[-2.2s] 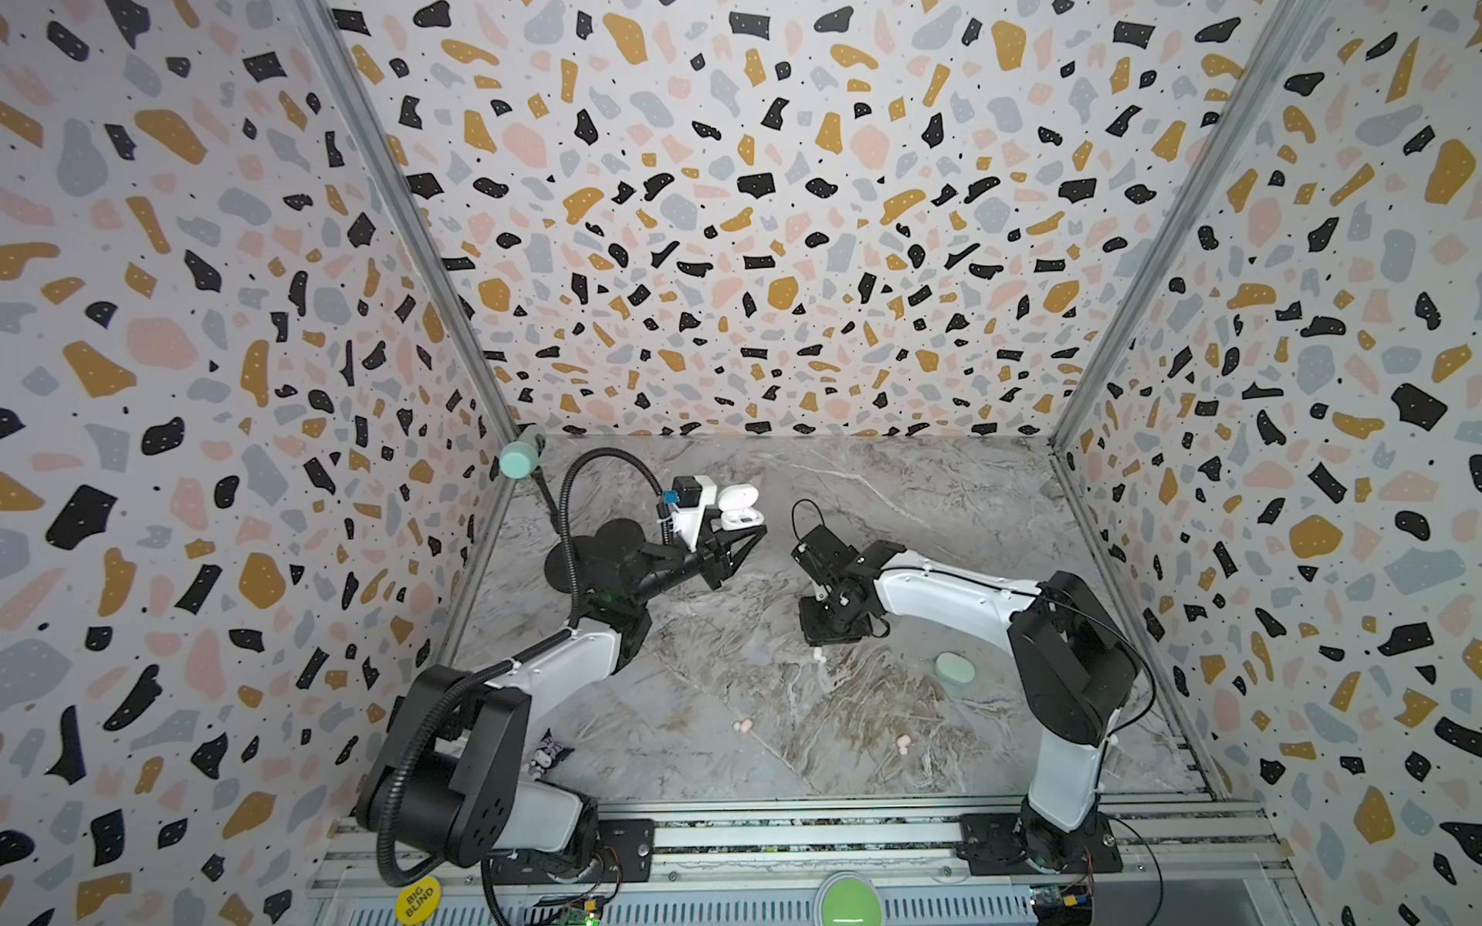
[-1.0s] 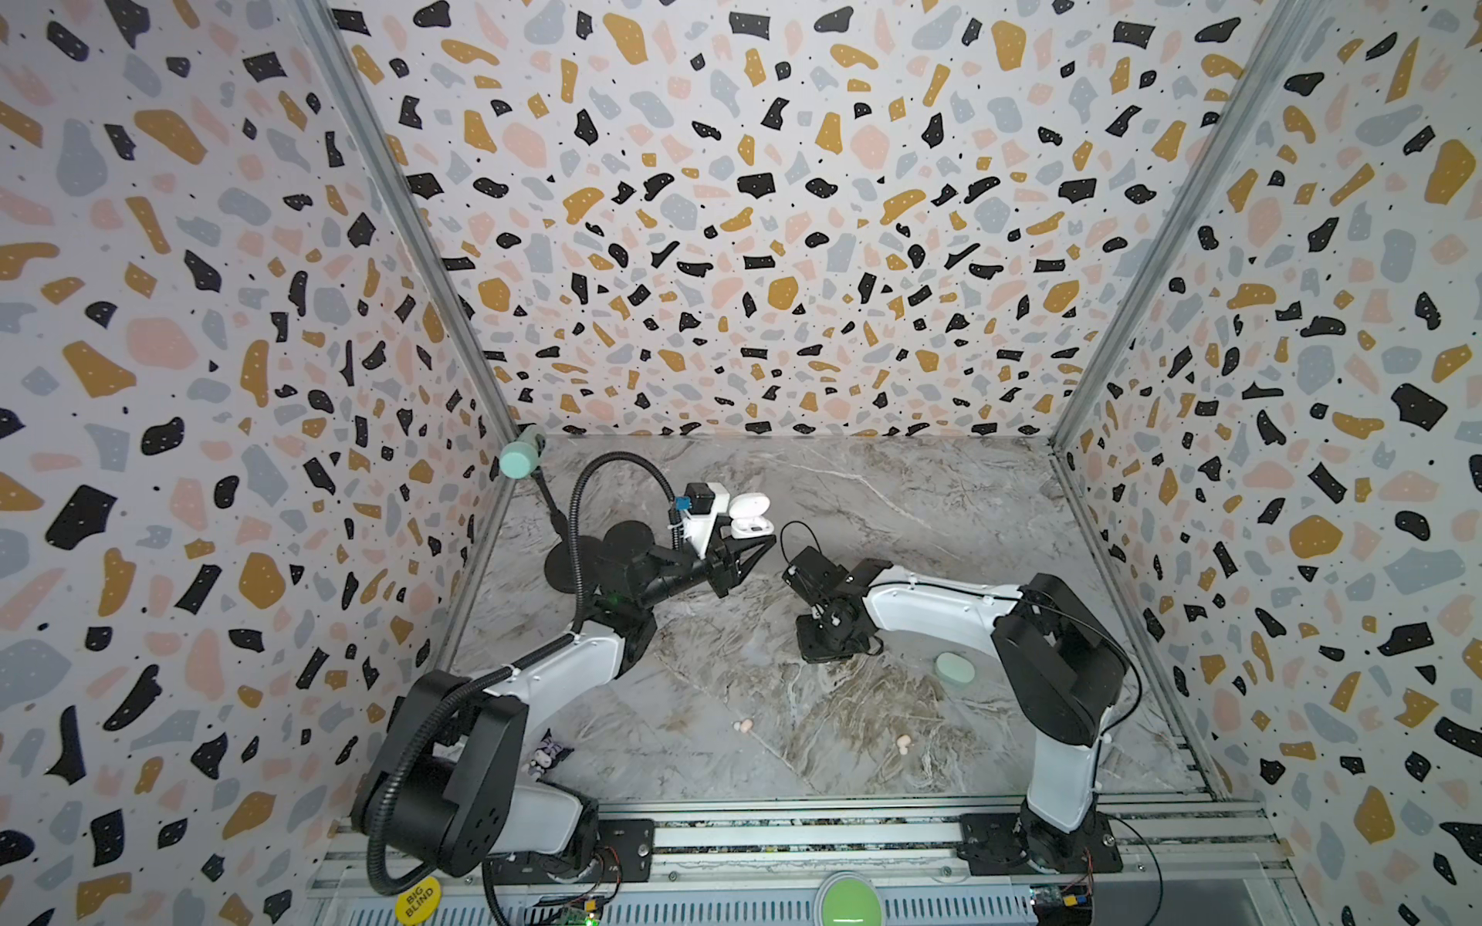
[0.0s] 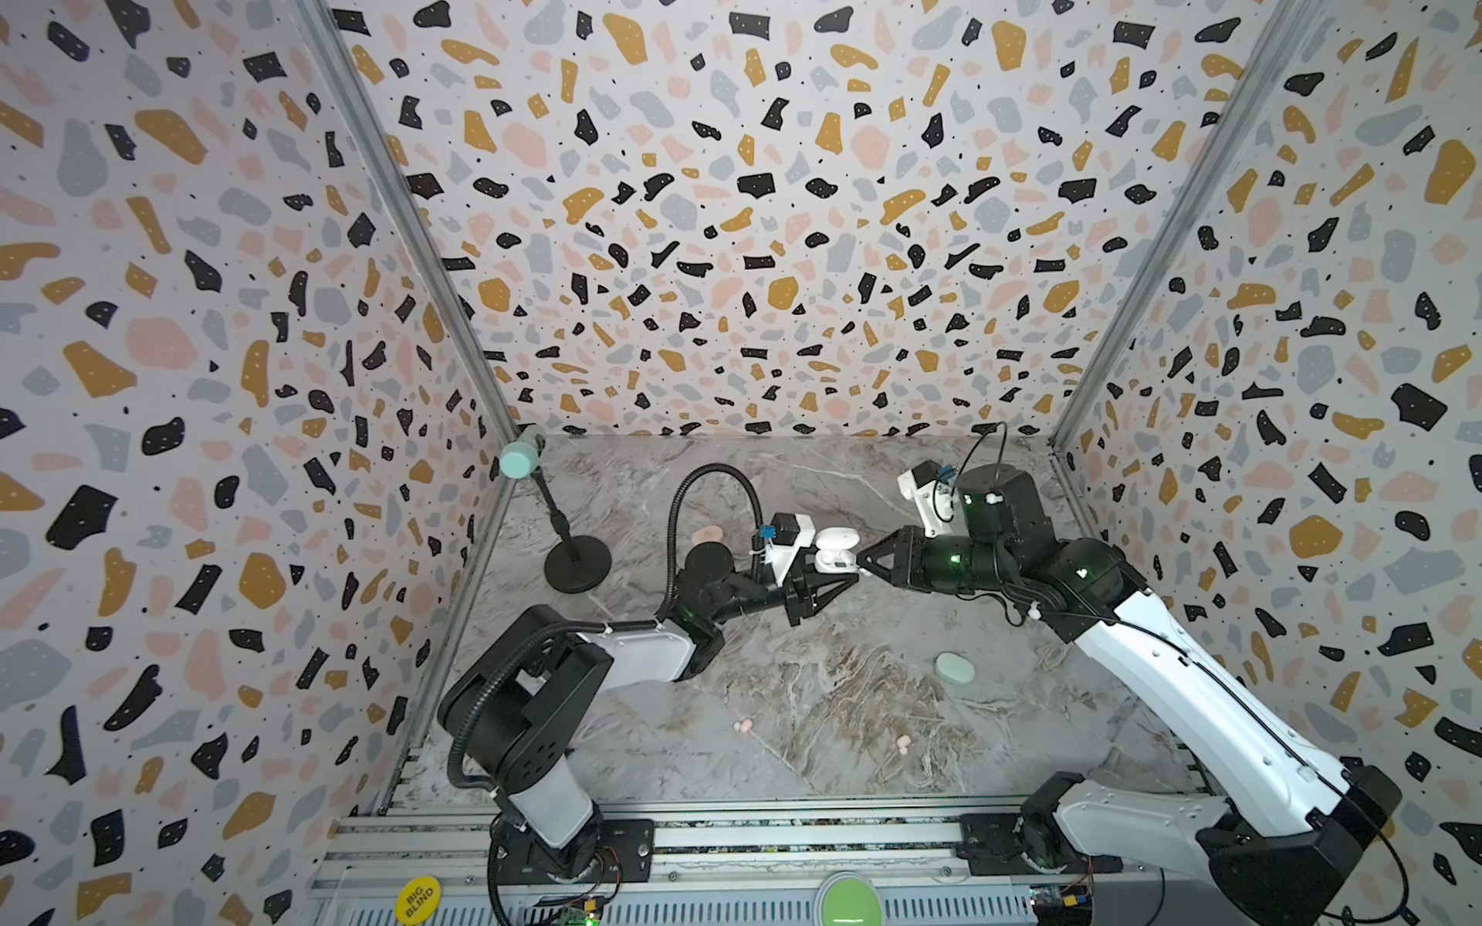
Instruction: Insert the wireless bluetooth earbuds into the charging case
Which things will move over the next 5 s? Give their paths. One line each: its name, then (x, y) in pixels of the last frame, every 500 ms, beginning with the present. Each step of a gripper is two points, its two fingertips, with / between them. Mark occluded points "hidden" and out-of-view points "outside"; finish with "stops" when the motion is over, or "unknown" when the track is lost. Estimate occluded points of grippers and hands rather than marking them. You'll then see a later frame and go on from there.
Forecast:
white charging case: (836, 551) (844, 552) (853, 553) (859, 553) (861, 553) (861, 555) (861, 561) (861, 569) stops
robot's left gripper: (848, 556)/(857, 577) (869, 553)/(877, 576) (878, 560)/(885, 583) (878, 560)/(885, 582) (877, 558)/(885, 581) (876, 559)/(884, 581) (874, 564)/(882, 586) stops
robot's right gripper: (857, 559)/(863, 561) (847, 550)/(852, 552) (844, 551)/(848, 553) (845, 553)/(855, 557) (859, 545)/(873, 551) (866, 516)/(890, 523) (854, 529)/(876, 534) (857, 557)/(884, 564) (834, 563)/(887, 572) (835, 569)/(873, 575) (834, 575)/(870, 579)

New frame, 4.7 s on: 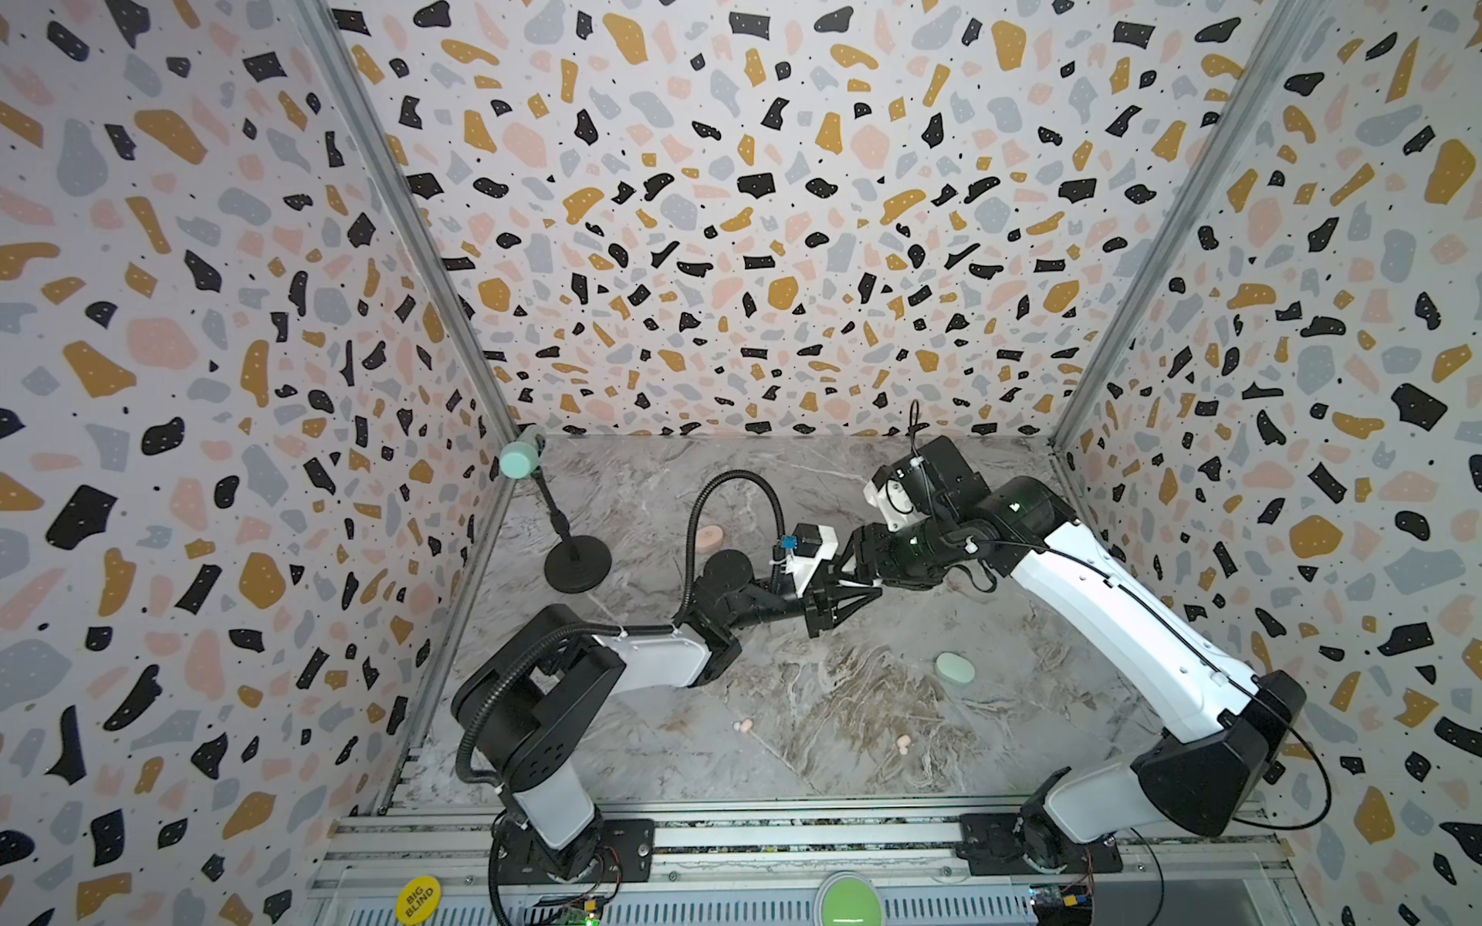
white charging case: (859, 576) (859, 576) hidden hidden hidden hidden (931, 623) hidden hidden hidden hidden
robot's left gripper: (873, 568)/(881, 591) (872, 570)/(881, 593) (816, 568)/(852, 615) (739, 561)/(790, 590) (700, 565)/(757, 585) (683, 568)/(742, 582) (627, 576)/(689, 571) (618, 604)/(678, 593) stops
robot's right gripper: (835, 574)/(870, 578) (837, 573)/(872, 577) (891, 593)/(926, 599) (910, 609)/(944, 614) (912, 622)/(945, 627) (907, 610)/(962, 617) (815, 562)/(866, 556) (709, 536)/(753, 519) (684, 547)/(726, 527) (688, 542)/(718, 529) (718, 562)/(746, 550)

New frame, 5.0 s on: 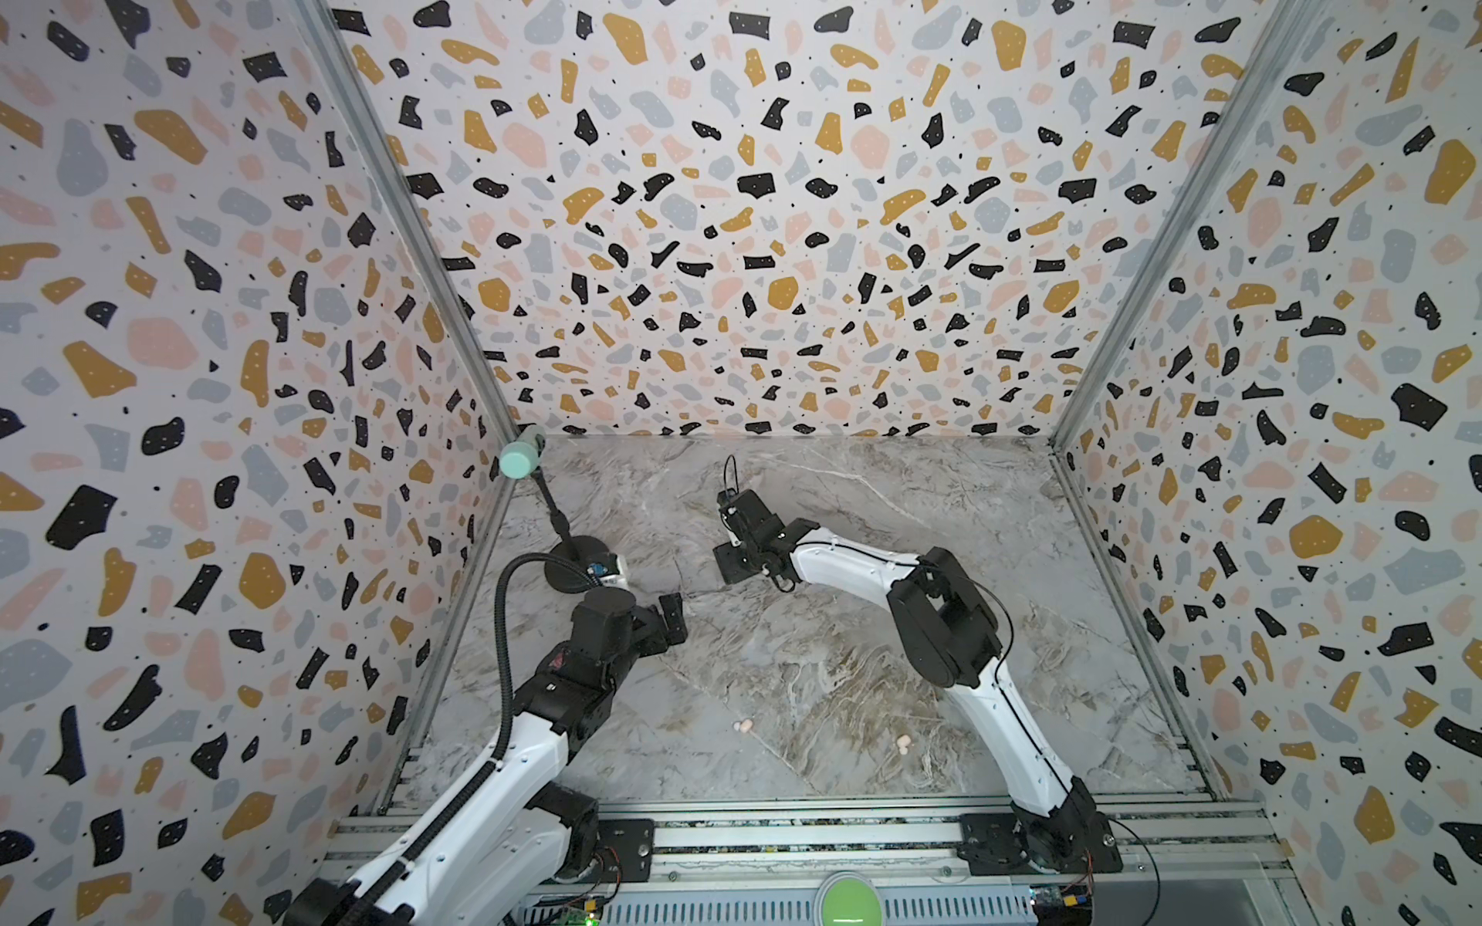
pink charging case: hidden hidden (790, 625) (790, 625) (790, 625) (790, 625) (790, 625) hidden (852, 611) (857, 627) (852, 627)
robot's left gripper: (618, 611)/(676, 598) (625, 609)/(682, 598) (628, 609)/(685, 598) (631, 608)/(687, 598) (631, 608)/(687, 599) (631, 609)/(687, 599) (637, 607)/(693, 600) (699, 608)/(753, 623) (780, 602)/(821, 648) (843, 604)/(869, 657) (855, 610)/(874, 654)
robot's right gripper: (718, 562)/(746, 550) (767, 624)/(799, 611) (757, 612)/(798, 598) (765, 632)/(805, 617) (769, 631)/(807, 616) (772, 630)/(805, 618) (773, 630)/(804, 618) (797, 608)/(829, 599) (836, 606)/(869, 600) (841, 619)/(874, 616) (833, 618)/(866, 617)

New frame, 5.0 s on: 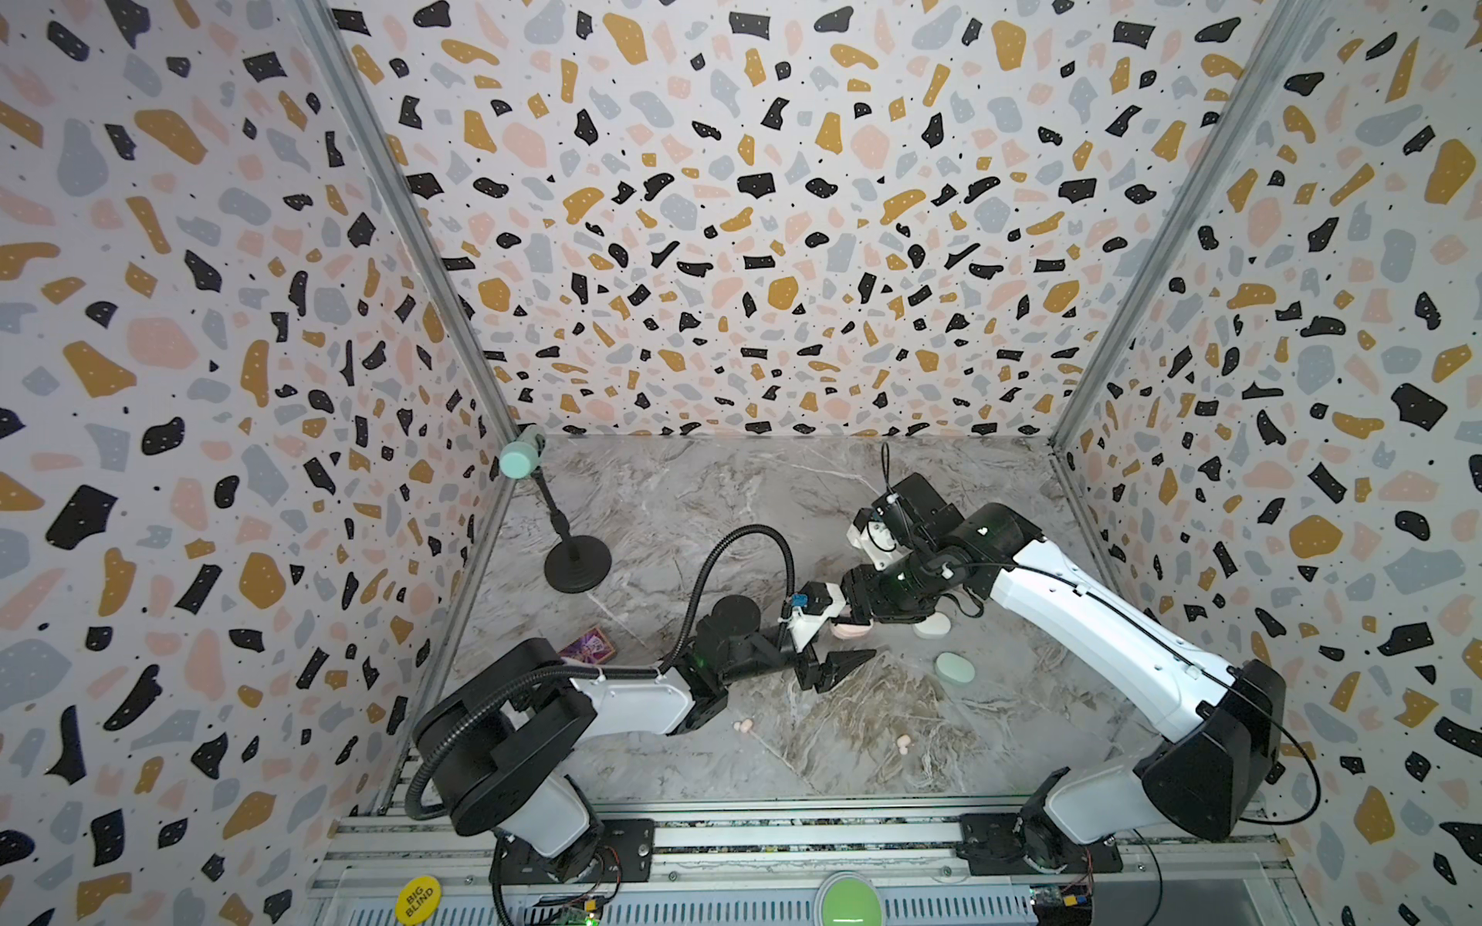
robot's left gripper: (855, 610)/(874, 654) (857, 614)/(873, 648) (858, 617)/(871, 644) (860, 618)/(871, 643) (861, 618)/(872, 643) (864, 626)/(874, 650) stops
robot's right gripper: (833, 618)/(866, 617) (833, 617)/(865, 616) (833, 619)/(866, 619) (834, 619)/(867, 620) (832, 618)/(873, 619) (846, 604)/(890, 604) (836, 629)/(877, 620) (833, 641)/(872, 630) (845, 617)/(888, 605) (848, 606)/(894, 595) (861, 585)/(904, 581)

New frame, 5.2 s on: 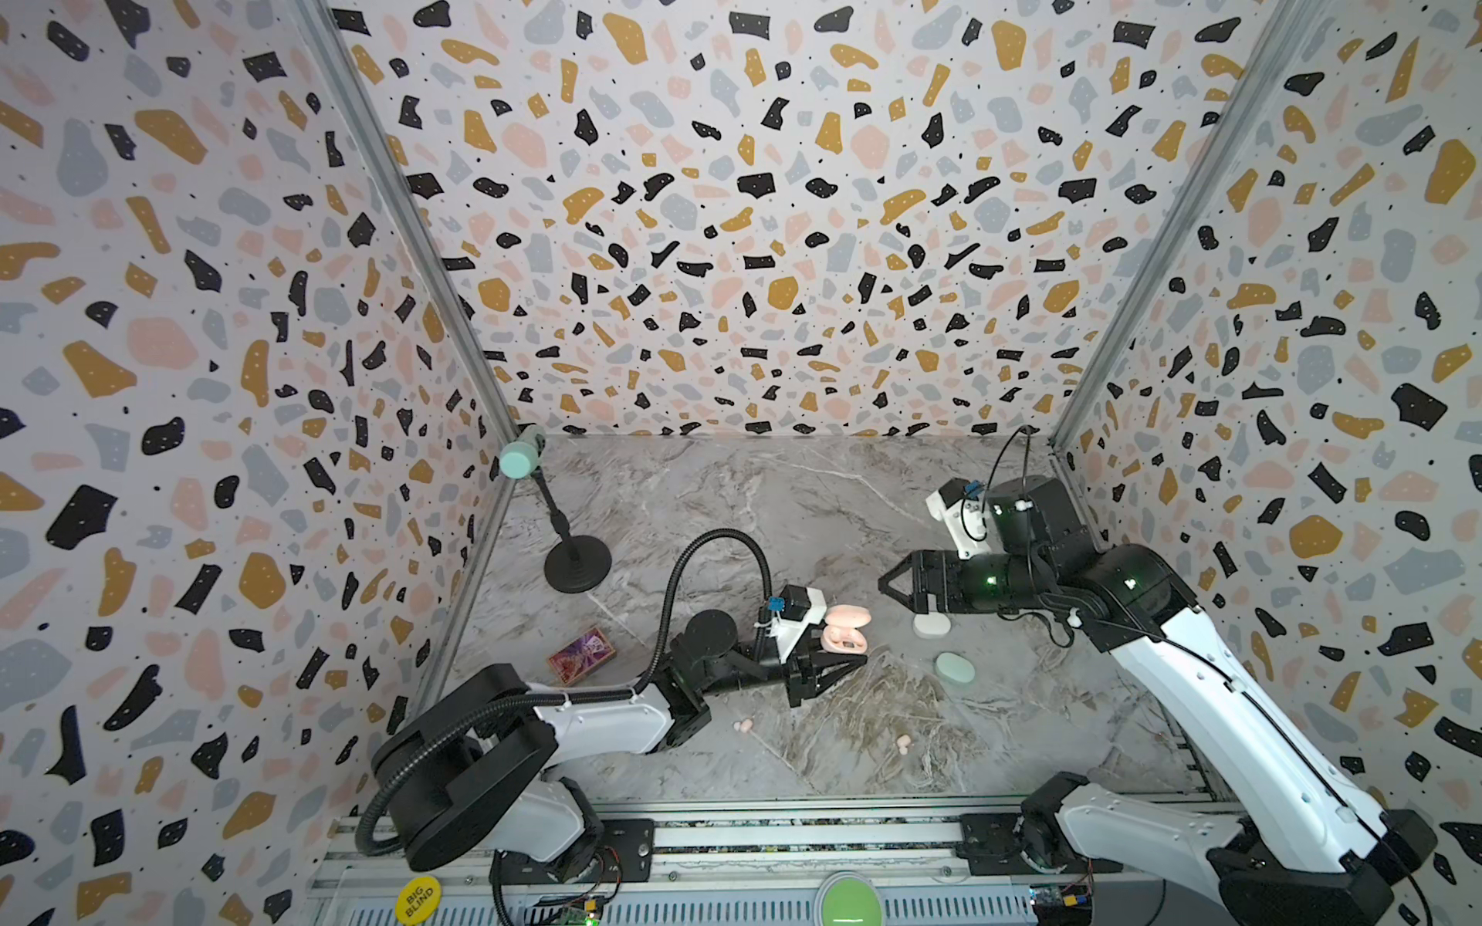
pink charging case: (845, 630) (831, 619) (824, 618) (820, 620) (820, 623) (817, 623) (815, 625) (815, 624) (815, 619) (832, 607) (842, 605)
robot's left gripper: (856, 635)/(865, 659) (840, 618)/(851, 643) (833, 617)/(845, 641) (830, 619)/(842, 643) (827, 622)/(840, 646) (826, 620)/(839, 645) (824, 622)/(837, 647) (824, 622)/(836, 646) (823, 621)/(836, 645) (842, 605)/(854, 630) (858, 600)/(867, 626)
robot's right gripper: (879, 585)/(922, 586) (889, 712)/(930, 726) (893, 732)/(923, 748) (894, 734)/(918, 749) (893, 736)/(912, 747) (895, 739)/(909, 745) (894, 737)/(909, 743) (898, 739)/(906, 742) (895, 716)/(903, 719) (890, 608)/(896, 609) (874, 605)/(878, 603)

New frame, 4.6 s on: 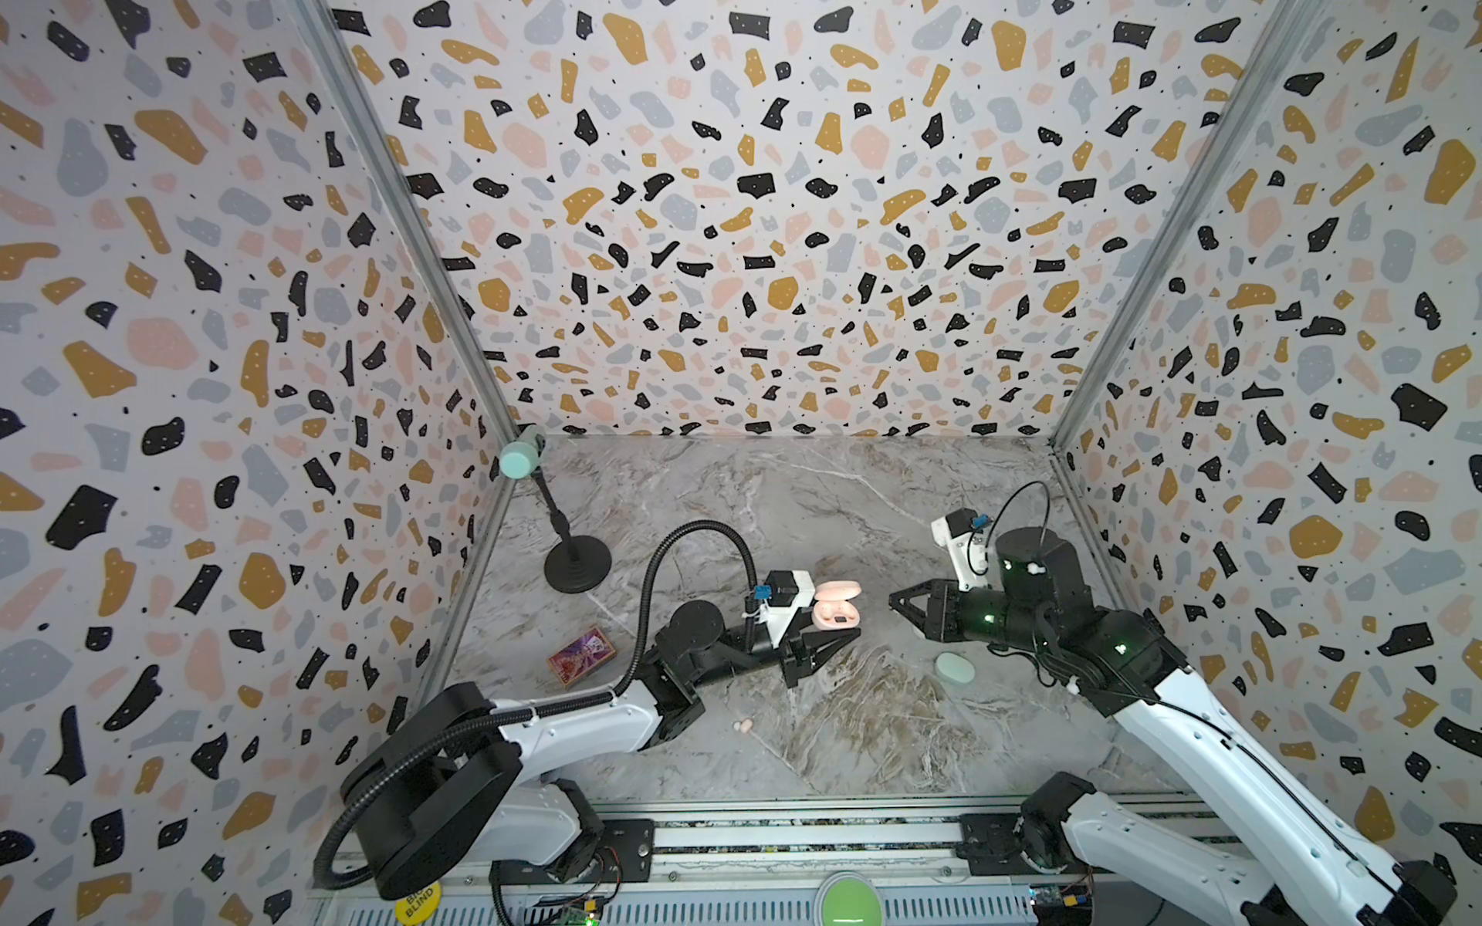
pink charging case: (836, 604) (843, 606) (848, 606) (848, 604) (847, 601) (843, 599) (827, 586) (788, 541) (773, 511) stops
pink earbud: hidden hidden (856, 611) (849, 611) (843, 611) (841, 610) (822, 598) (783, 552) (768, 522) stops
robot's left gripper: (846, 604)/(857, 629) (858, 601)/(867, 627) (862, 609)/(869, 635) (863, 610)/(870, 637) (864, 608)/(871, 634) (862, 607)/(869, 633) (842, 591)/(851, 614) (797, 550)/(810, 569) (784, 510)/(797, 527) stops
robot's right gripper: (891, 599)/(896, 599) (871, 609)/(874, 607) (858, 615)/(862, 612) (856, 612)/(859, 610) (847, 609)/(856, 603) (853, 601)/(867, 593) (837, 624)/(854, 609) (786, 716)/(809, 694) (728, 756)/(759, 723) (731, 742)/(765, 706) (759, 708)/(794, 677)

